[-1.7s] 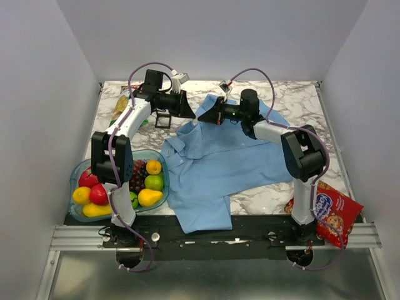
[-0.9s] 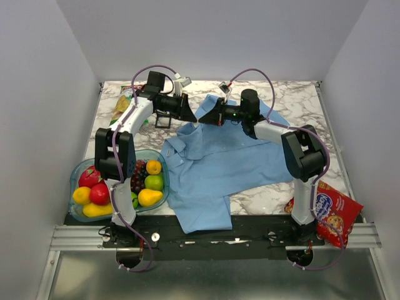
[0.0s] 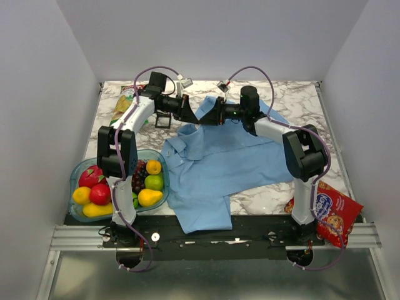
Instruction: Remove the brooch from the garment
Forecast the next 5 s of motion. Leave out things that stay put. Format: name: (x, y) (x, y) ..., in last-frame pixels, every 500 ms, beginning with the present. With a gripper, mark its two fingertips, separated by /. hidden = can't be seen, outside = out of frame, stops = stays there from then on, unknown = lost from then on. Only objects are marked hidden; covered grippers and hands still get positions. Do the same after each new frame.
small round brooch: (197, 126) (196, 127) (196, 127) (196, 127) (196, 127) (196, 127) (195, 127) (195, 129) (196, 126) hidden (196, 101)
robot's left gripper: (199, 122)/(199, 122) (197, 123)/(197, 123) (197, 123)/(197, 123) (197, 123)/(197, 123) (197, 123)/(197, 123) (197, 122)/(197, 122) (197, 122)/(197, 122) (195, 125)/(195, 125) (196, 122)/(196, 122) (193, 103)/(193, 103) (193, 99)/(193, 99)
robot's right gripper: (199, 122)/(200, 121) (202, 124)/(203, 122) (201, 125)/(203, 123) (199, 124)/(200, 122) (199, 125)/(200, 124) (197, 124)/(197, 124) (197, 124)/(197, 124) (209, 116)/(210, 113) (216, 120)/(219, 117) (221, 119)/(225, 115) (223, 115)/(226, 110)

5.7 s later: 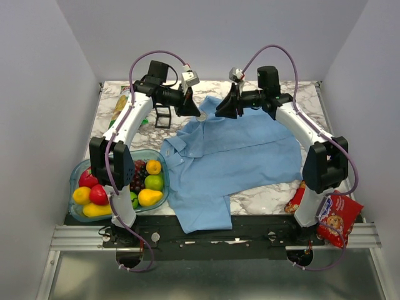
small round brooch: (201, 117) (205, 116) (207, 115) (207, 115) (206, 114) (205, 114) (205, 113) (205, 114) (205, 117) (204, 114) (210, 108)
robot's left gripper: (201, 114)/(201, 114) (206, 112)/(206, 112) (207, 112)/(207, 112) (208, 111)/(208, 111) (207, 111)/(207, 111) (206, 110)/(206, 110) (206, 110)/(206, 110) (206, 109)/(206, 109) (204, 114)/(204, 114) (204, 110)/(204, 110) (208, 104)/(208, 104)
robot's right gripper: (215, 115)/(215, 110) (210, 118)/(210, 112) (209, 117)/(209, 114) (209, 116)/(209, 114) (207, 115)/(208, 114) (207, 114)/(207, 113) (208, 112)/(208, 112) (209, 111)/(209, 111) (221, 102)/(224, 100) (223, 114)/(226, 107) (218, 110)/(219, 106)

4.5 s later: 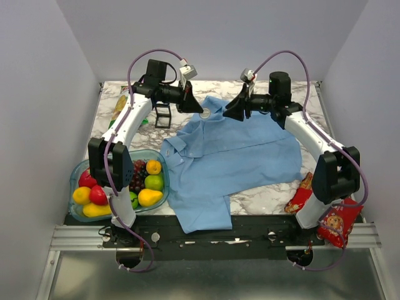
small round brooch: (204, 114) (210, 107) (213, 107) (214, 107) (214, 107) (214, 108) (213, 109) (212, 111) (212, 111) (212, 110) (211, 107)
robot's left gripper: (204, 110)/(204, 110) (208, 104)/(208, 104) (212, 103)/(212, 103) (213, 103)/(213, 103) (213, 103)/(213, 103) (213, 105)/(213, 105) (212, 105)/(212, 105) (212, 108)/(212, 108) (212, 107)/(212, 107) (212, 107)/(212, 107) (211, 104)/(211, 104)
robot's right gripper: (223, 114)/(226, 107) (218, 110)/(219, 106) (216, 108)/(217, 105) (215, 107)/(216, 106) (215, 109)/(216, 106) (215, 110)/(215, 107) (215, 110)/(215, 107) (214, 110)/(215, 108) (214, 111)/(215, 108) (214, 109)/(215, 107) (213, 104)/(214, 103)

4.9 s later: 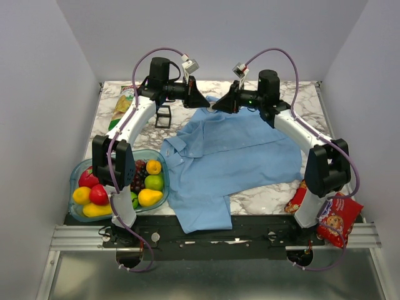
small round brooch: (211, 108) (210, 105) (212, 108) (209, 114) (188, 111) (181, 111) (179, 113) hidden hidden hidden hidden
blue shirt: (225, 159) (225, 159) (225, 159) (225, 159) (225, 159) (225, 159) (226, 160) (234, 154) (242, 148) (246, 146) (246, 146)
robot's left gripper: (211, 105)/(211, 105) (209, 101)/(209, 101) (210, 103)/(210, 103) (207, 112)/(207, 112) (186, 109)/(186, 109) (179, 108)/(179, 108) (178, 111)/(178, 111) (178, 110)/(178, 110) (167, 112)/(167, 112) (162, 125)/(162, 125) (165, 121)/(165, 121)
robot's right gripper: (213, 106)/(215, 104) (212, 101)/(213, 100) (217, 94)/(220, 93) (227, 105)/(231, 98) (235, 141)/(235, 129) (219, 119)/(219, 105) (230, 126)/(230, 124) (248, 119)/(248, 119) (248, 110)/(251, 102) (229, 96)/(242, 82) (223, 111)/(234, 99)

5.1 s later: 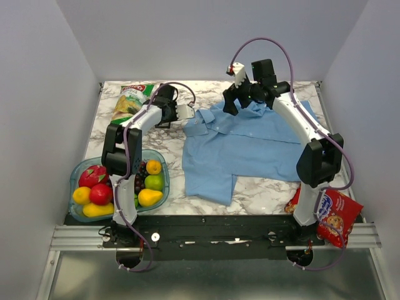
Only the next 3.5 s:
robot's left gripper: (164, 118)/(164, 118) (162, 116)/(162, 116) (163, 117)/(163, 117) (163, 121)/(163, 122) (166, 122)/(167, 124) (170, 125)/(171, 127) (179, 91)/(190, 107) (158, 84)/(175, 92)
robot's right gripper: (223, 110)/(235, 98) (223, 111)/(235, 98) (223, 111)/(234, 98) (223, 111)/(234, 98) (222, 110)/(233, 97) (222, 109)/(233, 97) (226, 81)/(241, 69) (250, 67)/(272, 62)

